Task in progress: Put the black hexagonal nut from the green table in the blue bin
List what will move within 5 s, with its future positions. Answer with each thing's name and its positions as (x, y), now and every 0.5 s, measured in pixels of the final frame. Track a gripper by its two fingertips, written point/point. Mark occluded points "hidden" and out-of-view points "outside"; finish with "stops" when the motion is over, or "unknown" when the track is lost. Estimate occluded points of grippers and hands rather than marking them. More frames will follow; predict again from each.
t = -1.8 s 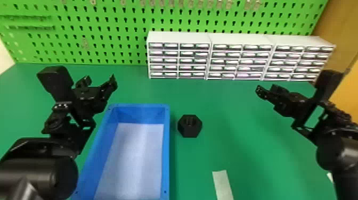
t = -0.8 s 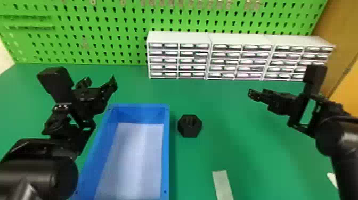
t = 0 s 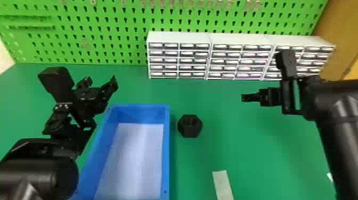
robot's right gripper: (242, 98)/(256, 96) (227, 100)/(240, 98) (212, 99)/(225, 97) (202, 107)/(215, 104) (200, 112)/(213, 109) (195, 113)/(207, 109) (191, 115)/(203, 111) (191, 118)/(204, 115) (193, 121)/(205, 117) stops

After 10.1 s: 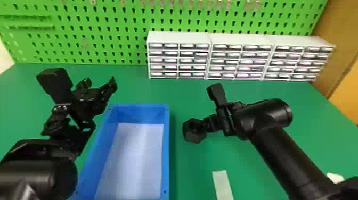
black hexagonal nut: (194, 131) (194, 131) (199, 128) (210, 122) (228, 107) (220, 99) (194, 100) (168, 100) (147, 110) (136, 117) (133, 128)
robot's right gripper: (196, 126)/(201, 124) (196, 126)/(202, 124) (198, 124)/(204, 122) (210, 119)/(216, 117) (232, 103)/(239, 102) (235, 79)/(242, 78) (199, 73)/(205, 71) (170, 91)/(176, 88) (149, 103)/(155, 99) (138, 110)/(144, 106) (134, 112)/(143, 106)

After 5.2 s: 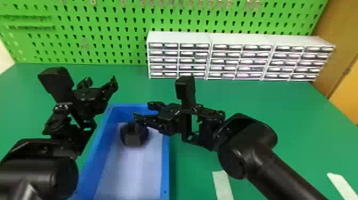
black hexagonal nut: (134, 135) (126, 132) stops
robot's right gripper: (134, 114)/(146, 105) (135, 112)/(149, 103) (159, 101)/(172, 94) (197, 90)/(211, 87) (242, 94)/(256, 94) (279, 101)/(295, 104) (275, 98)/(290, 101) (276, 99)/(291, 102) (275, 99)/(290, 102) (272, 98)/(288, 101) (272, 98)/(287, 101)

